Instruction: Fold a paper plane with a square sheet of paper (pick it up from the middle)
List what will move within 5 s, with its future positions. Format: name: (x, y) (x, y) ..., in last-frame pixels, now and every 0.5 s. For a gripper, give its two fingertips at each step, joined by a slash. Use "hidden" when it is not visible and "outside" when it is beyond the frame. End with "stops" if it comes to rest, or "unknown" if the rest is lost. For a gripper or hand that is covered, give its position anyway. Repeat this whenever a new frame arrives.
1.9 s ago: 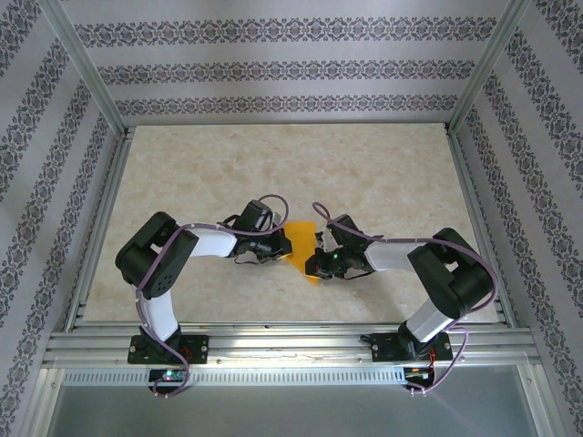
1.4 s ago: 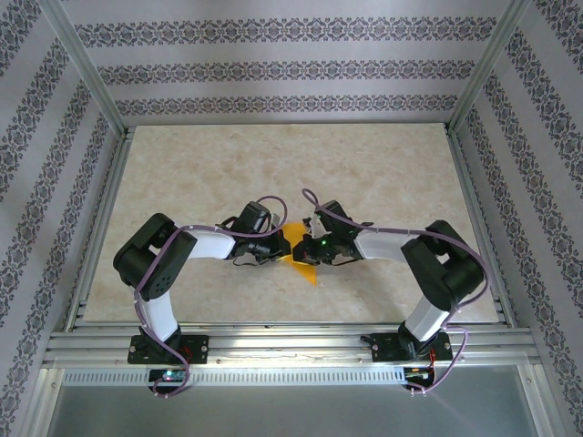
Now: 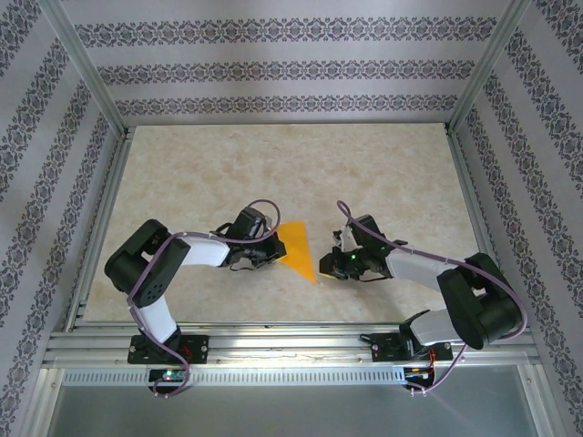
orange paper sheet: (294, 248) (291, 248) (291, 247) (292, 246) (294, 245) (296, 244) (297, 244) (299, 242) (299, 242) (297, 241) (284, 238)
robot's left gripper: (285, 254)/(285, 254) (278, 249)/(283, 246) (269, 247)/(277, 241) (269, 248)/(278, 241) (272, 248)/(281, 241) (277, 241)/(285, 235) (278, 241)/(286, 235) (281, 238)/(288, 233) (284, 235)/(287, 234) (283, 233)/(283, 233) (269, 234)/(269, 234)
robot's right gripper: (318, 271)/(319, 272) (305, 253)/(310, 256) (305, 254)/(306, 254) (307, 252)/(308, 252) (310, 250)/(310, 250) (311, 250)/(311, 250) (312, 250)/(312, 250) (313, 248)/(313, 248) (313, 248)/(314, 248) (315, 247)/(318, 250) (301, 258)/(307, 252)

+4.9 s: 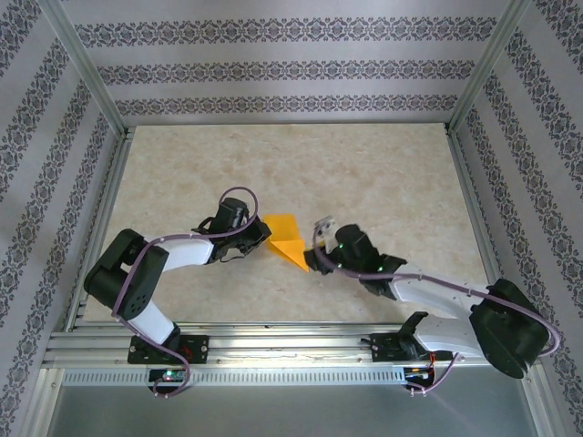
orange paper sheet: (285, 239) (281, 236) (281, 235) (280, 235) (279, 236) (278, 236) (275, 236) (273, 236) (275, 234) stops
robot's left gripper: (270, 233)/(270, 233) (269, 230)/(269, 230) (269, 230)/(269, 230) (269, 230)/(269, 230) (269, 229)/(269, 229) (269, 229)/(269, 229) (257, 229)/(266, 220) (253, 229)/(263, 220) (254, 229)/(262, 221) (261, 232)/(266, 228) (278, 228)/(280, 226)
robot's right gripper: (306, 251)/(314, 247) (292, 263)/(298, 255) (293, 259)/(297, 254) (294, 257)/(296, 254) (295, 256)/(298, 253) (298, 252)/(298, 252) (294, 252)/(294, 252) (290, 252)/(290, 252) (288, 252)/(288, 252) (289, 249)/(289, 249) (292, 249)/(292, 249)

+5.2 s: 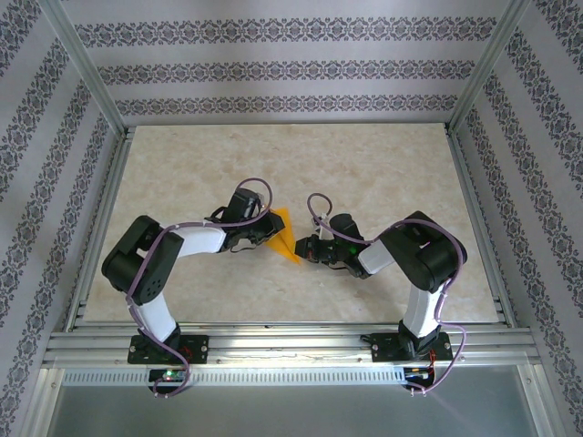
robot's right gripper: (293, 249)/(293, 249) (293, 249)/(293, 249) (294, 249)/(294, 249) (294, 249)/(294, 249) (294, 249)/(294, 249) (294, 249)/(294, 249) (294, 249)/(294, 249) (296, 249)/(297, 250) (296, 253)/(298, 255) (297, 260)/(298, 260) (298, 264)/(299, 265)

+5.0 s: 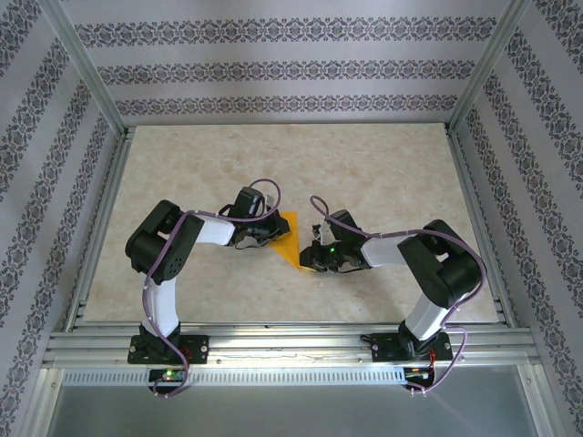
robot's left gripper: (289, 230)/(289, 230) (289, 231)/(289, 231) (289, 231)/(289, 231) (289, 230)/(289, 230) (289, 231)/(289, 231) (289, 231)/(289, 231) (289, 231)/(289, 231) (289, 231)/(289, 231) (289, 231)/(289, 231) (286, 230)/(287, 229) (297, 240)/(297, 240)
robot's right gripper: (298, 264)/(299, 265) (298, 267)/(300, 268) (290, 241)/(290, 242) (287, 253)/(287, 253) (290, 260)/(290, 260) (293, 265)/(293, 265) (299, 274)/(299, 274) (286, 248)/(286, 248) (289, 253)/(289, 253) (294, 255)/(294, 255) (300, 258)/(300, 258)

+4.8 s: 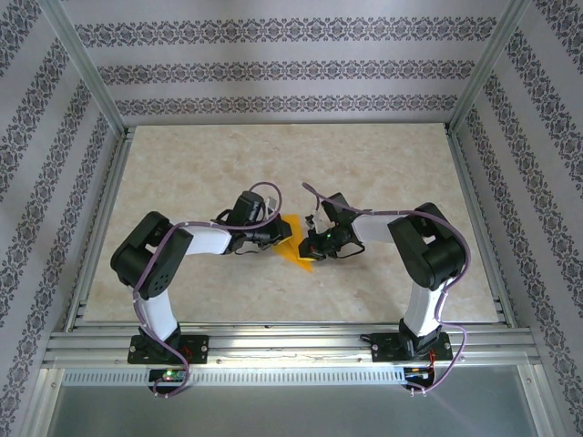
robot's left gripper: (293, 234)/(293, 233) (296, 241)/(296, 241) (289, 233)/(289, 233) (273, 218)/(273, 218) (269, 209)/(269, 209) (299, 231)/(299, 231) (296, 236)/(296, 236) stops
robot's right gripper: (299, 257)/(299, 258) (300, 258)/(300, 258) (301, 258)/(301, 258) (301, 258)/(301, 258) (302, 259)/(302, 259) (302, 259)/(302, 259) (300, 255)/(300, 255) (296, 252)/(296, 253) (304, 268)/(305, 268) (312, 280)/(313, 281) (301, 255)/(301, 255)

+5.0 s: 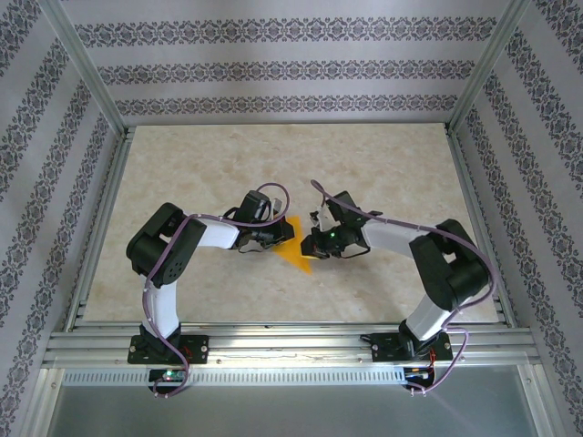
robot's left gripper: (294, 235)/(294, 235) (293, 236)/(293, 236) (296, 242)/(297, 242) (286, 238)/(286, 238) (272, 218)/(272, 217) (299, 233)/(300, 233) (294, 241)/(296, 240) stops
robot's right gripper: (300, 254)/(301, 255) (300, 259)/(300, 259) (301, 259)/(301, 259) (301, 260)/(301, 260) (302, 261)/(302, 261) (304, 252)/(309, 253) (315, 274)/(322, 279) (310, 274)/(316, 279) (312, 276)/(317, 280) (309, 272)/(313, 275) (307, 270)/(311, 273)

